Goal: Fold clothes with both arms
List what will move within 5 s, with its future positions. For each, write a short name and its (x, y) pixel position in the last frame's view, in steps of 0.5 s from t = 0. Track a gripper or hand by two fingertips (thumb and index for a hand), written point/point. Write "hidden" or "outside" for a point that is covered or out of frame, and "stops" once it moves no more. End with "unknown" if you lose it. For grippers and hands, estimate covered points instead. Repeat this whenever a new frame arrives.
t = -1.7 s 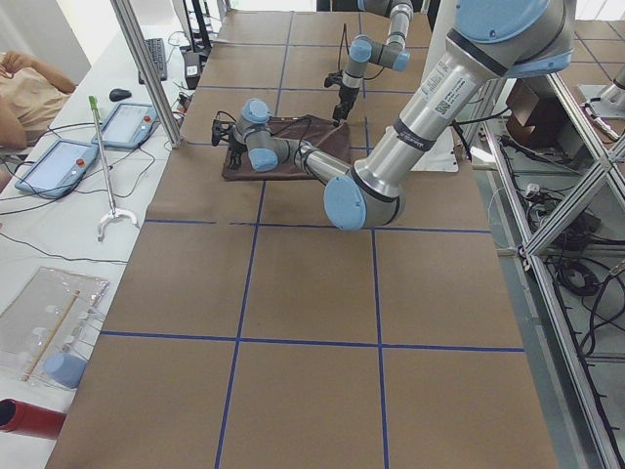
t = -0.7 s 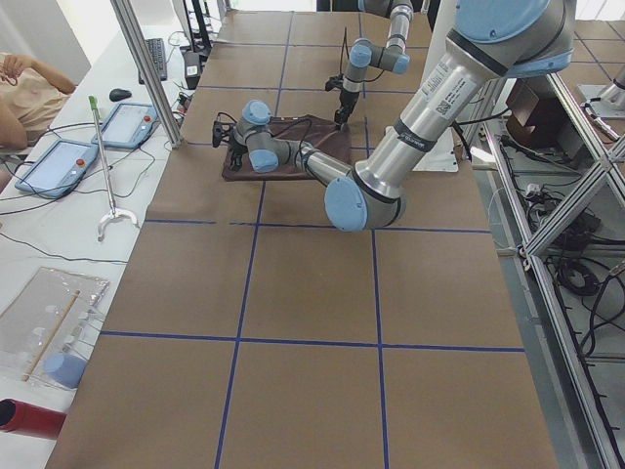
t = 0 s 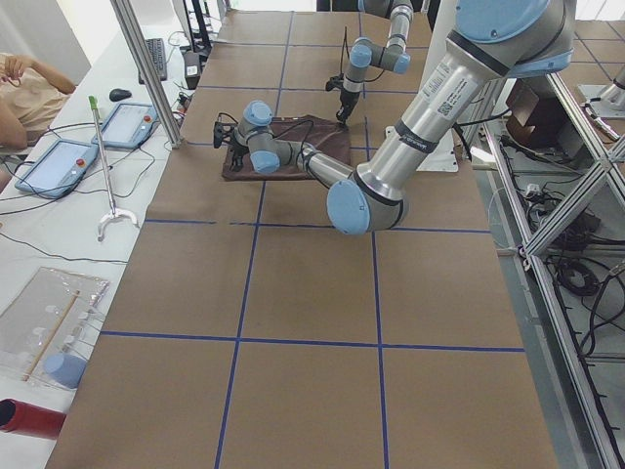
dark brown shirt: (289, 148) (290, 147) (291, 147) (291, 147) (292, 147) (292, 147) (295, 145) (302, 143) (298, 143) (294, 144) (288, 145)
person's hand: (8, 73)/(15, 79) (7, 72)/(13, 78) (7, 72)/(12, 77) (6, 72)/(11, 77) (6, 72)/(11, 77) (6, 72)/(10, 77) (6, 70)/(10, 74) (5, 68)/(9, 72) (5, 67)/(4, 68) stops
robot's left gripper: (232, 169)/(232, 152) (234, 170)/(235, 153) (267, 163)/(264, 145) (331, 166)/(325, 151) (352, 180)/(346, 167) (351, 177)/(349, 171) (352, 166)/(352, 166) (364, 140)/(364, 139) (329, 129)/(329, 129) (300, 138)/(300, 138) (263, 156)/(263, 156)
robot's right gripper: (341, 126)/(341, 126) (341, 123)/(341, 123) (343, 118)/(343, 118) (345, 115)/(345, 115) (345, 115)/(345, 115) (345, 114)/(345, 114) (348, 113)/(348, 113) (357, 101)/(357, 100) (332, 93)/(332, 93) (308, 96)/(308, 96) (276, 107)/(276, 107)

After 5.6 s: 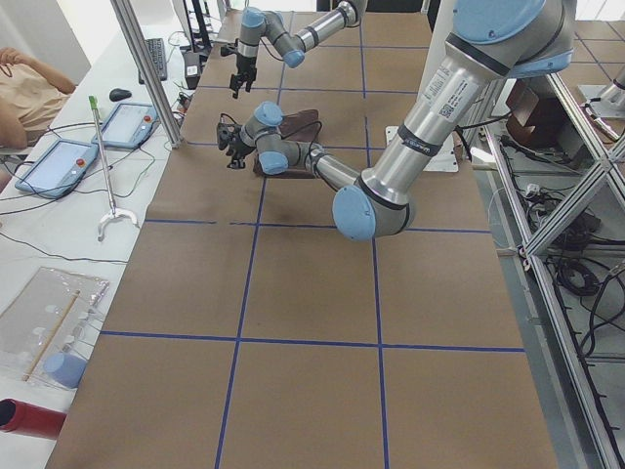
person's hand: (6, 64)/(1, 64) (7, 65)/(3, 65) (9, 65)/(4, 66) (8, 65)/(3, 65) (7, 65)/(3, 65) (7, 66)/(7, 69) (8, 68)/(11, 72) (7, 68)/(12, 72) (7, 66)/(12, 71) (5, 58)/(3, 56) (6, 57)/(0, 52)
robot's left gripper: (229, 167)/(228, 156) (223, 194)/(227, 182) (197, 256)/(206, 242) (211, 287)/(220, 270) (246, 297)/(254, 276) (273, 303)/(282, 277) (267, 296)/(280, 265) stops
robot's right gripper: (236, 98)/(247, 92) (245, 70)/(253, 64) (259, 30)/(262, 24) (270, 10)/(271, 3) (285, 11)/(286, 3) (298, 13)/(300, 5) (303, 13)/(305, 5) (304, 12)/(305, 5) (307, 13)/(308, 6) stops

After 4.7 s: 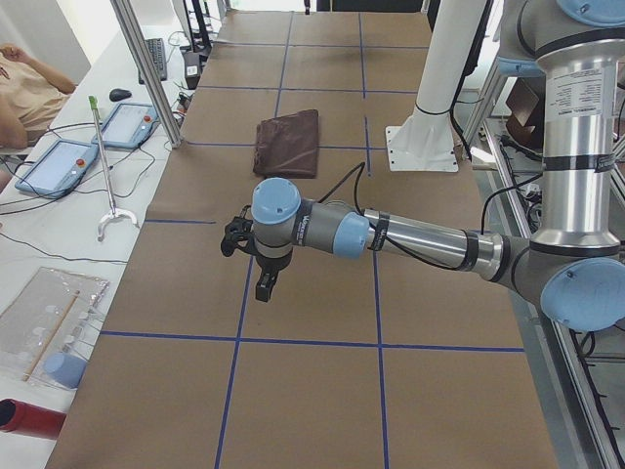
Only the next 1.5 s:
robot's left gripper: (266, 296)/(278, 264) (268, 299)/(280, 267) (271, 307)/(282, 275) (266, 318)/(276, 284)

